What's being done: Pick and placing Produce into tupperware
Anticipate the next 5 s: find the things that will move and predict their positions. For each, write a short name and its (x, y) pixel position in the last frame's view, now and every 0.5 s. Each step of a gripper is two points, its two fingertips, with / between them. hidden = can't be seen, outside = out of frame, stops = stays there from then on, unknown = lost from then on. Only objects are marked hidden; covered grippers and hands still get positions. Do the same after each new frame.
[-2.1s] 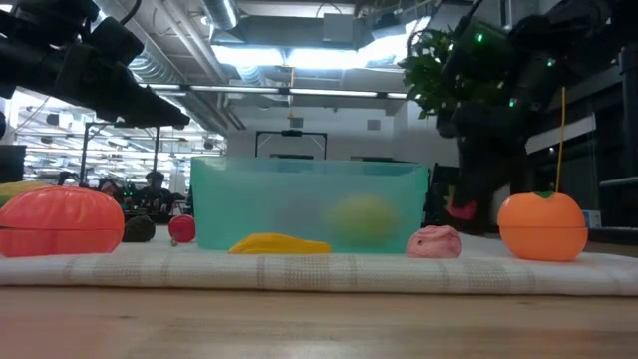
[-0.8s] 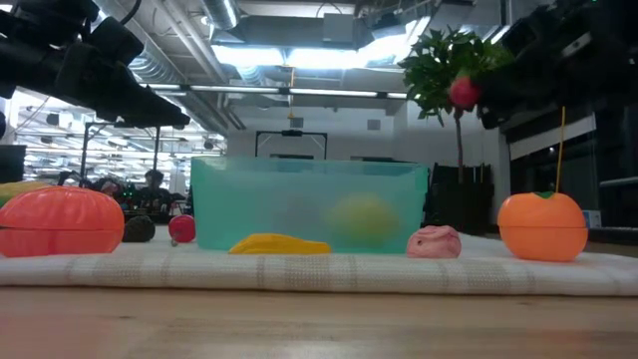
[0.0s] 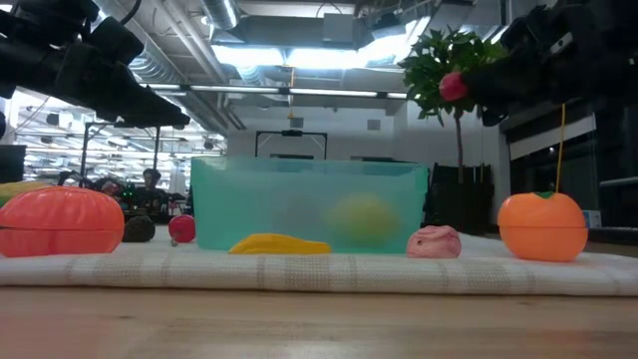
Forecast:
red toy strawberry: (454, 87) (429, 81) (371, 75) (348, 116) (334, 141) hidden hidden hidden hidden hidden hidden
robot's right gripper: (460, 79)/(454, 87) (432, 74)/(427, 81) (373, 72)/(370, 79) (350, 109)/(348, 115) (341, 154)/(339, 158) (353, 177)/(351, 180) (349, 186)/(347, 189) (344, 187)/(343, 190) (343, 180)/(340, 186) (330, 109)/(327, 118) (385, 85)/(378, 95)

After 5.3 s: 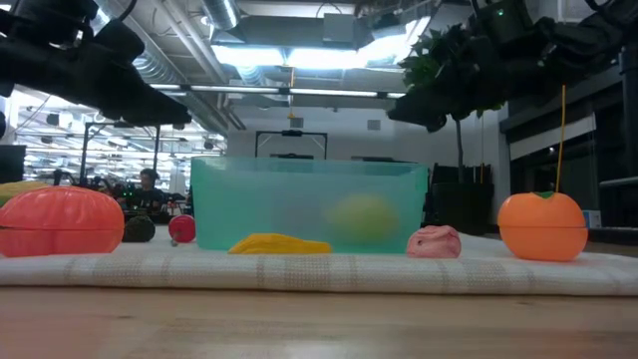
robot's left gripper: (191, 120)/(186, 113) (193, 113)/(194, 104) (212, 114)/(220, 116) (238, 133)/(245, 137) (239, 162)/(235, 162) (246, 182)/(239, 182) (243, 184)/(239, 185) (245, 184)/(242, 184) (248, 208)/(242, 209) (251, 215)/(246, 217) (250, 221)/(245, 223)

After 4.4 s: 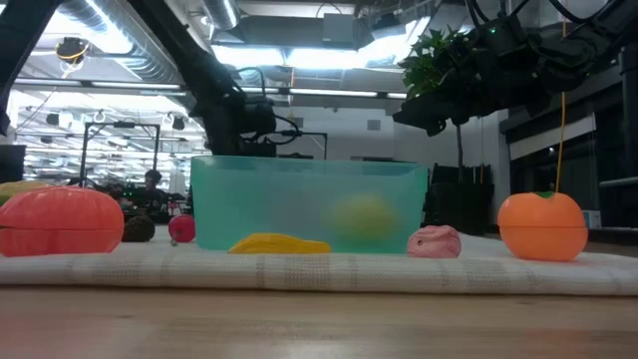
brown kiwi: hidden hidden hidden hidden hidden (238, 98) (202, 53) (183, 40) (170, 37) (166, 40) (170, 53)
robot's left gripper: (250, 215)/(246, 217) (250, 218)/(245, 220) (248, 221)/(244, 224) (245, 221)/(243, 223) (251, 178)/(249, 177) (248, 112)/(245, 106) (212, 64)/(206, 54) (179, 56)/(170, 42) (179, 51)/(166, 31) (180, 53)/(166, 33) (185, 77)/(178, 62)

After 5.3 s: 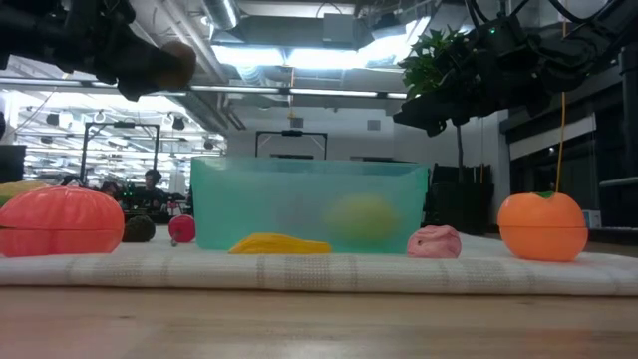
brown kiwi: (174, 66) (187, 75) (211, 78) (236, 85) (253, 100) (260, 108) (264, 115) (278, 150) (281, 189) (281, 210) (281, 212)
robot's left gripper: (187, 83)/(181, 69) (200, 92)/(196, 79) (230, 85)/(224, 70) (251, 94)/(247, 80) (256, 116)/(248, 102) (263, 127)/(255, 114) (270, 123)/(262, 110) (283, 166)/(275, 154) (280, 201)/(271, 190) (284, 196)/(273, 183) (262, 111)/(249, 95)
robot's right gripper: (402, 109)/(394, 118) (402, 109)/(394, 118) (402, 109)/(394, 118) (402, 109)/(394, 118) (402, 110)/(394, 119) (402, 110)/(394, 119) (402, 110)/(394, 119) (402, 110)/(394, 119) (402, 110)/(394, 119) (404, 114)/(396, 124) (427, 85)/(416, 96)

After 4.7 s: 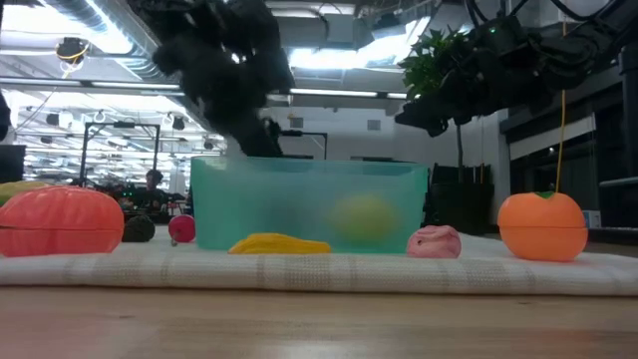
robot's left gripper: (287, 170)/(274, 156) (234, 81)/(217, 61) (188, 76)/(168, 57) (184, 74)/(164, 53) (184, 76)/(165, 52) (184, 76)/(165, 51) (179, 89)/(160, 66) stops
robot's right gripper: (404, 108)/(396, 118) (451, 62)/(436, 76) (497, 72)/(478, 86) (540, 92)/(516, 113) (579, 75)/(543, 102) (582, 63)/(544, 91) (554, 78)/(522, 102) (541, 112)/(516, 131) (543, 110)/(503, 141) (560, 142)/(516, 165) (576, 222)/(524, 220)

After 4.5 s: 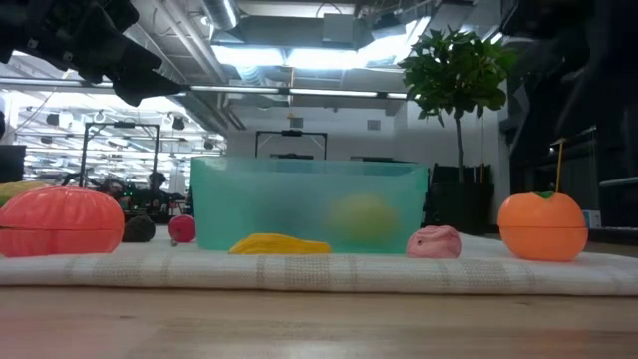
plastic toy orange: (542, 226) (542, 226) (542, 226) (542, 226) (542, 226) (533, 222) (524, 217) (510, 179) (509, 140) (504, 117) (500, 70)
robot's right gripper: (560, 142)/(516, 165) (576, 222)/(524, 220) (552, 249)/(510, 240) (563, 259)/(521, 249) (553, 254)/(520, 248) (549, 250)/(516, 246) (528, 248)/(506, 245) (502, 187)/(488, 196) (507, 146)/(497, 154) (490, 99)/(473, 123) (496, 58)/(471, 86)

